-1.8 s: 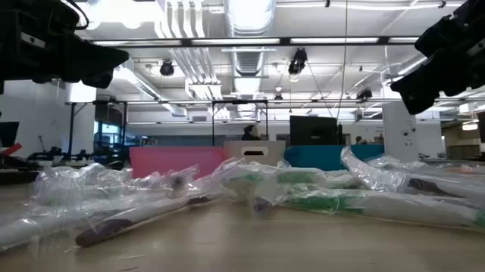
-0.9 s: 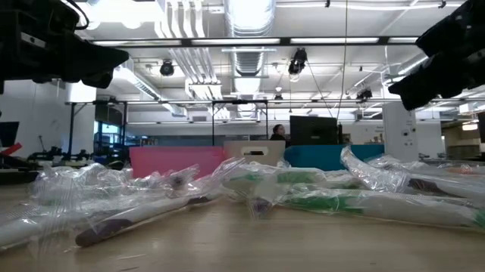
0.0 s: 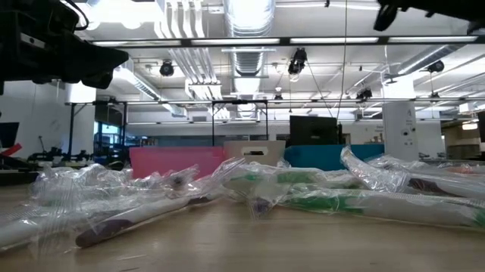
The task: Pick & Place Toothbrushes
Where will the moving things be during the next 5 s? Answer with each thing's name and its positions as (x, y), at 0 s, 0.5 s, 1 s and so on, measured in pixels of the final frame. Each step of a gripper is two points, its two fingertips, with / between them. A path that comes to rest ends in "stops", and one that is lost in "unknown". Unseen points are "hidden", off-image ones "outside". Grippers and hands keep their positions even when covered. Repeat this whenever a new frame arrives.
wrapped orange toothbrush: (457, 169) (457, 169) (457, 169) (457, 169) (457, 169) (457, 169) (458, 170) (450, 163) (418, 136) (404, 117) (421, 123)
wrapped orange toothbrush: (474, 171) (474, 171) (474, 171) (474, 171) (474, 171) (474, 171) (474, 171) (471, 167) (460, 156) (456, 143) (465, 143)
robot's right gripper: outside (324, 49)/(324, 49) (430, 59)/(430, 59) (459, 98)/(466, 98) (442, 138)/(457, 139) (440, 163)/(455, 166) (446, 182)/(457, 183) (445, 178)/(447, 178) (403, 138)/(404, 138) (386, 128)/(387, 128) (423, 124)/(424, 126)

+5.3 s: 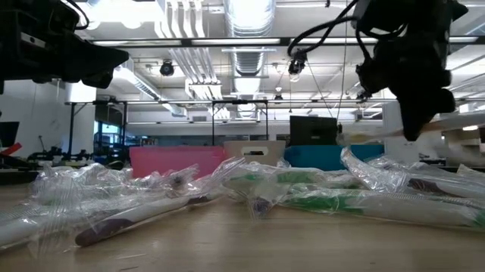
wrapped orange toothbrush: (421, 128) (394, 134) (355, 119) (339, 124) (329, 136) (321, 147) (321, 151) hidden hidden hidden hidden
robot's right gripper: (408, 139)/(410, 141) (380, 131)/(380, 132) (342, 113)/(343, 114) (305, 91)/(305, 91) (315, 133)/(315, 133) (321, 149)/(321, 150) (318, 154)/(324, 155) (319, 130)/(329, 133) (331, 99)/(337, 101) (368, 108)/(374, 109) (391, 136)/(402, 138)

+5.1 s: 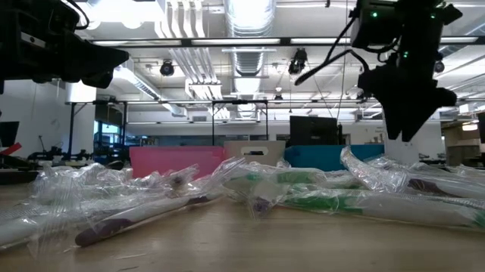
wrapped green toothbrush: (409, 168) (409, 168) (409, 168) (412, 168) (420, 170) (415, 158) (374, 121) (317, 95) (270, 104) (255, 127) (254, 141)
robot's right gripper: (394, 141)/(407, 143) (402, 168)/(417, 170) (395, 180)/(413, 184) (411, 188)/(421, 190) (420, 186)/(421, 187) (421, 166)/(421, 166) (369, 107)/(369, 108) (310, 89)/(311, 89) (265, 101)/(265, 101) (253, 120)/(253, 120) (253, 138)/(254, 138)

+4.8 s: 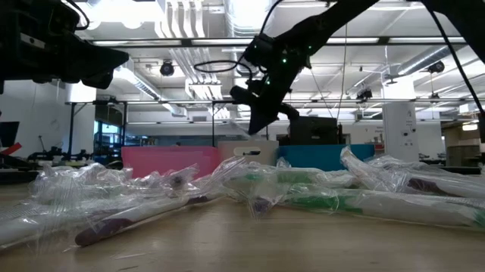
wrapped green toothbrush: (251, 138) (258, 146) hidden hidden hidden hidden hidden hidden hidden hidden hidden
robot's left gripper: (128, 61)/(126, 60) (128, 61)/(126, 60) (128, 61)/(126, 60) (128, 61)/(126, 60) (128, 61)/(126, 60) (128, 61)/(126, 60) (128, 61)/(126, 60) (128, 61)/(126, 60) (128, 59)/(127, 58) (119, 54)/(117, 53) (160, 80)/(159, 71)
robot's right gripper: (251, 134)/(251, 134) (258, 142)/(259, 142) (254, 141)/(260, 142) (263, 105)/(271, 108) (297, 77)/(305, 82) (337, 68)/(338, 70) (367, 65)/(367, 65) (380, 62)/(380, 62) stops

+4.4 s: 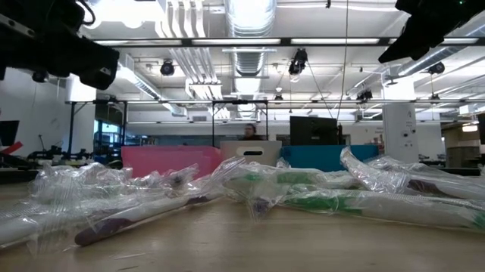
wrapped purple toothbrush: (176, 181) (176, 181) (176, 181) (176, 181) (174, 181) (175, 181) (179, 183) (184, 185) (188, 147) (192, 109) (196, 124)
robot's left gripper: (118, 57)/(116, 56) (155, 75)/(154, 66) (175, 106)/(165, 101) (198, 127)/(178, 135) (188, 161)/(164, 170) (183, 184)/(163, 193) (181, 180)/(170, 185) (182, 174)/(179, 176) (189, 95)/(188, 95) (190, 92)/(189, 93) (194, 120)/(194, 120)

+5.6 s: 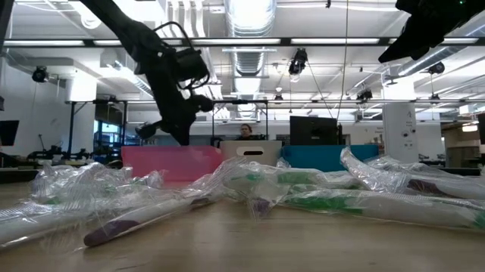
robot's left gripper: (185, 149)/(183, 150) (183, 156)/(178, 159) (188, 138)/(180, 142) (194, 85)/(193, 86) (199, 4)/outside outside outside outside (159, 1)/outside (160, 3)/outside (160, 6)/(156, 2)
robot's right gripper: (380, 62)/(380, 62) (380, 62)/(380, 62) (380, 62)/(380, 62) (380, 62)/(380, 62) (379, 63)/(379, 63) (339, 19)/(339, 19) (326, 41)/(326, 41) (362, 53)/(362, 53) (457, 75)/(457, 75) (482, 103)/(482, 103) outside

